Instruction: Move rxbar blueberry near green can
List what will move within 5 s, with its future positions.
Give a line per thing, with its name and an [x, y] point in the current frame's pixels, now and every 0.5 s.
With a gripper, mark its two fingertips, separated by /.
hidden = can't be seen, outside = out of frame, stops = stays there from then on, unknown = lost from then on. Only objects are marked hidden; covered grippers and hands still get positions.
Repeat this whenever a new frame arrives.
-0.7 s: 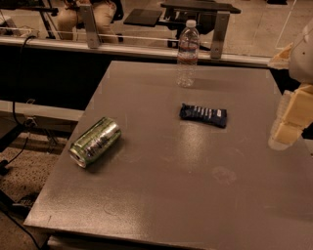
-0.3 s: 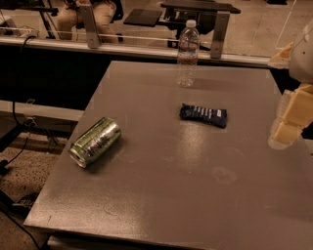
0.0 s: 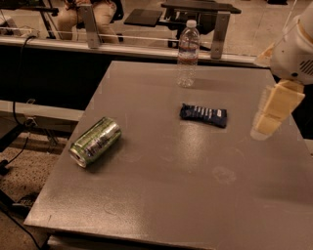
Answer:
dark blue RXBAR snack bar: [203, 116] [203, 116] [203, 116] [203, 116] [203, 116] [203, 116] [203, 116] [203, 116] [194, 116] [179, 118] [167, 125]
robot gripper with yellow fingers: [257, 137]/[255, 63] [234, 129]/[235, 64] [221, 129]/[222, 70] [213, 132]/[213, 78] [205, 135]/[204, 86] [205, 130]/[203, 94] [204, 126]/[201, 103] [203, 123]/[201, 109] [194, 118]/[190, 109] [178, 115]/[174, 112] [162, 123]/[158, 119]

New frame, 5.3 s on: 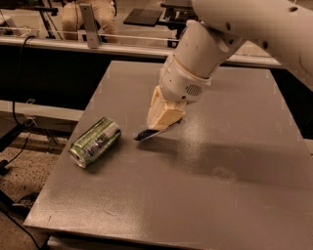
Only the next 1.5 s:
dark blue RXBAR snack bar: [159, 130] [152, 143] [152, 151] [152, 151]
robot gripper with yellow fingers: [153, 129]/[149, 125] [142, 135]/[138, 131] [138, 137]/[134, 134] [136, 139]/[132, 135]

